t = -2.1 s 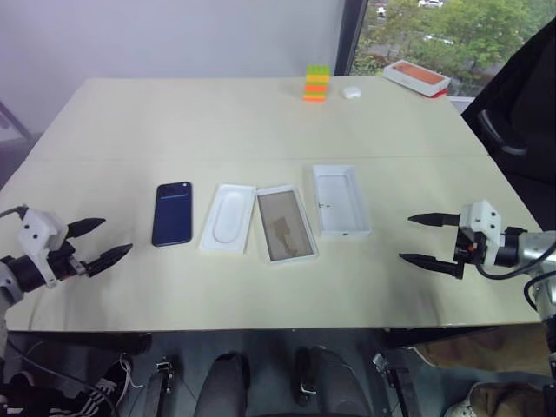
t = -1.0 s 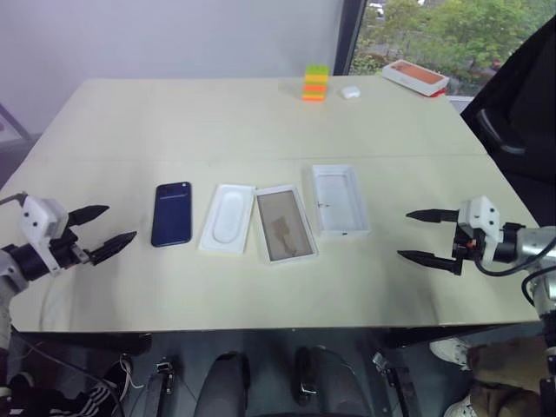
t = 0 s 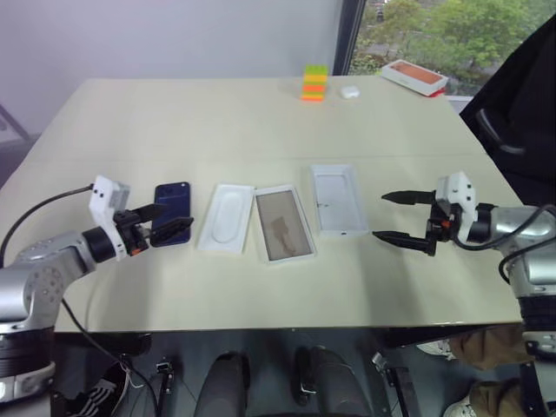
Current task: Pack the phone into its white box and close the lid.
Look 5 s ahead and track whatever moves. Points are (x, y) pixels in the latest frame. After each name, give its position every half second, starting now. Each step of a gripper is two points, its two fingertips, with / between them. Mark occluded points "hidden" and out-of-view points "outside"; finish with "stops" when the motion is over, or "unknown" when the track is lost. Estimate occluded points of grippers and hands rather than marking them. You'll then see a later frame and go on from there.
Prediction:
white insert tray: (228, 218) (228, 218) (229, 218) (237, 220) (240, 225) (224, 215) (223, 209) (225, 206) (235, 205) (246, 205) (250, 212)
white box base with brown interior: (286, 224) (286, 224) (286, 224) (288, 225) (289, 225) (289, 225) (289, 225) (290, 226) (280, 228) (264, 231) (264, 231)
left gripper: (168, 207)/(194, 220) (208, 216)/(220, 213) (223, 216)/(234, 209) (231, 215)/(240, 210) (227, 222)/(231, 220) (211, 214)/(215, 212) (209, 209)/(212, 206) (211, 206)/(215, 204) (221, 205)/(224, 202) (231, 204)/(235, 202) (234, 211)/(238, 209)
right gripper: (381, 197)/(372, 233) (339, 192)/(332, 233) (336, 193)/(328, 232) (335, 191)/(326, 231) (331, 192)/(322, 232) (307, 213)/(301, 256) (287, 241)/(285, 273) (288, 253)/(286, 263) (279, 261)/(276, 267) (265, 253)/(263, 269) (291, 233)/(288, 258)

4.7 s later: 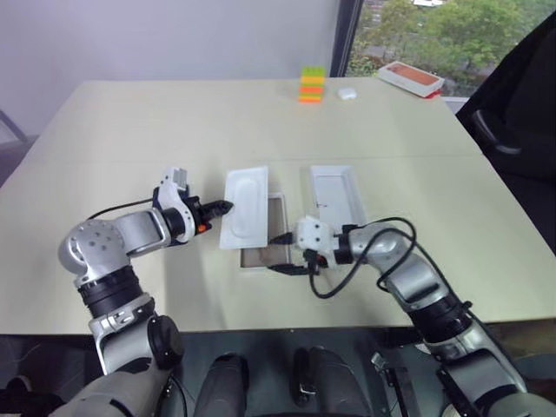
white insert tray: (245, 208) (253, 215) (255, 220) (257, 225) (259, 228) stops
left gripper: (230, 207)/(234, 204) (236, 215)/(241, 212) (234, 206)/(239, 204) (231, 198)/(238, 196) (209, 193)/(224, 199) (196, 192)/(212, 198) (183, 190)/(200, 197) (180, 190)/(195, 197) (180, 191)/(196, 197) (183, 189)/(199, 197) (185, 186)/(201, 195)
right gripper: (268, 242)/(267, 268) (307, 228)/(302, 252) (300, 216)/(295, 240) (293, 204)/(287, 227) (277, 194)/(272, 205) (265, 217)/(261, 225) (252, 240)/(250, 244) (248, 249)/(246, 251) (246, 242)/(244, 245) (247, 220)/(246, 222) (250, 211)/(249, 214)

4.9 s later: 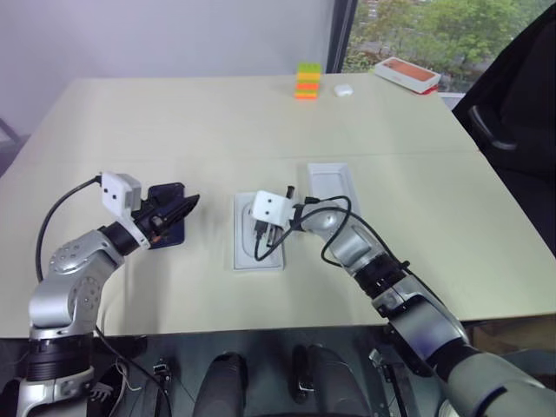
dark blue phone: (171, 214) (171, 214) (171, 214) (171, 214) (173, 214) (180, 213) (186, 215) (188, 219) (189, 222) (189, 219) (188, 217)
left gripper: (185, 186)/(201, 195) (185, 185)/(201, 194) (174, 189)/(188, 197) (149, 204)/(158, 206) (147, 215)/(152, 211) (161, 217)/(168, 212) (170, 221)/(178, 215) (172, 226)/(179, 220) (175, 230)/(183, 224) (185, 231)/(192, 224) (194, 233)/(200, 226)
right gripper: (251, 210)/(249, 213) (247, 214)/(246, 217) (244, 208)/(242, 211) (232, 196)/(230, 199) (216, 201)/(214, 204) (208, 214)/(207, 217) (204, 224)/(202, 227) (203, 230)/(201, 233) (202, 235)/(200, 239) stops

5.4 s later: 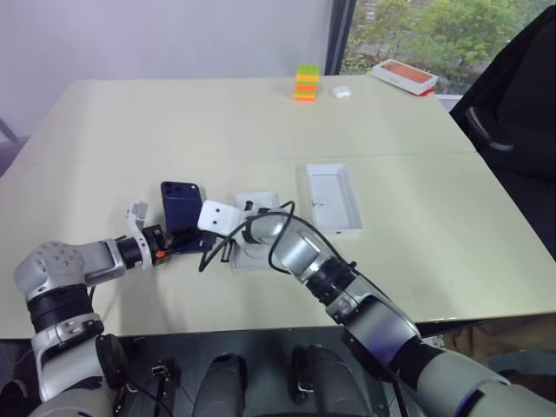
dark blue phone: (185, 218) (189, 215) (221, 215) (252, 217) (255, 221) (256, 224) (258, 226) (260, 228) stops
left gripper: (197, 235)/(202, 231) (201, 233)/(205, 229) (233, 233)/(237, 230) (262, 236)/(267, 232) (264, 237)/(273, 231) (262, 238)/(278, 227) (254, 241)/(269, 233) (246, 245)/(261, 238) (237, 235)/(250, 229) (227, 200)/(246, 209) (224, 191)/(245, 208)
right gripper: (202, 239)/(201, 242) (226, 205)/(216, 220) (285, 195)/(272, 223) (330, 202)/(318, 236) (330, 199)/(317, 233) (327, 198)/(314, 233) (324, 199)/(311, 233) (321, 199)/(308, 234) (319, 197)/(306, 232) (325, 175)/(304, 201) (332, 186)/(315, 206)

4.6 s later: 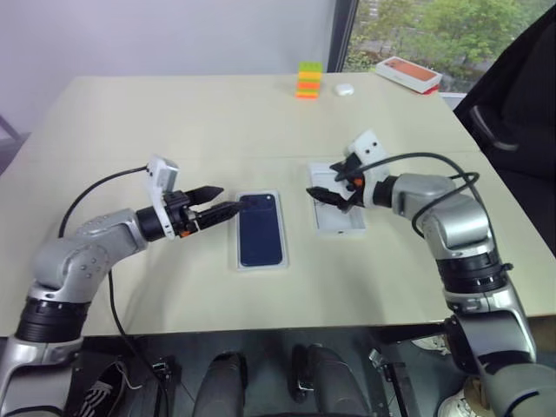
white box lid: (339, 201) (339, 202) (340, 203) (342, 206) (344, 222) (345, 239) stops
left gripper: (224, 189)/(247, 205) (224, 192)/(245, 209) (224, 194)/(244, 212) (226, 195)/(244, 215) (226, 197)/(244, 216) (226, 198)/(244, 217) (225, 199)/(244, 218) stops
right gripper: (329, 167)/(306, 189) (333, 191)/(317, 210) (337, 215)/(329, 231) (339, 236)/(337, 246) (343, 251)/(345, 268) (347, 265)/(353, 291) (343, 255)/(342, 278) (333, 233)/(322, 248) (322, 225)/(304, 234) (323, 234)/(310, 240) (324, 242)/(315, 245)

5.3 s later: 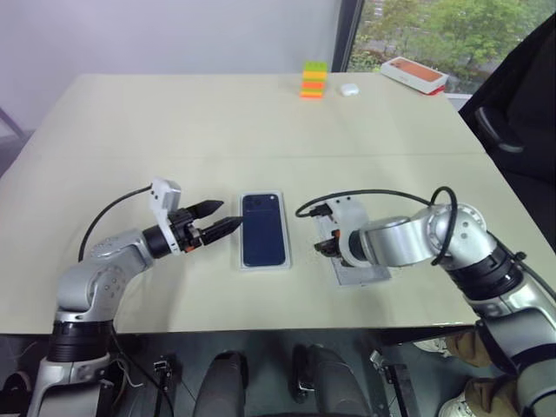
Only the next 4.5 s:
white box lid: (351, 242) (350, 237) (341, 222) (284, 148) (253, 180) (228, 202) (221, 209) (221, 217) (230, 221) (235, 220)
left gripper: (224, 202)/(244, 218) (225, 203)/(245, 219) (226, 203)/(246, 220) (212, 196)/(230, 210) (191, 189)/(207, 202) (189, 193)/(205, 209) (183, 203)/(199, 219) (192, 209)/(204, 218) (209, 217)/(216, 217) (220, 220)/(227, 220)
right gripper: (328, 248)/(322, 248) (329, 244)/(324, 245) (321, 227)/(317, 228) (275, 148)/(271, 144) (251, 169)/(247, 165) (227, 189)/(222, 185) (221, 195)/(217, 191) (222, 204)/(218, 200) (230, 210)/(226, 206) (235, 208)/(231, 205)

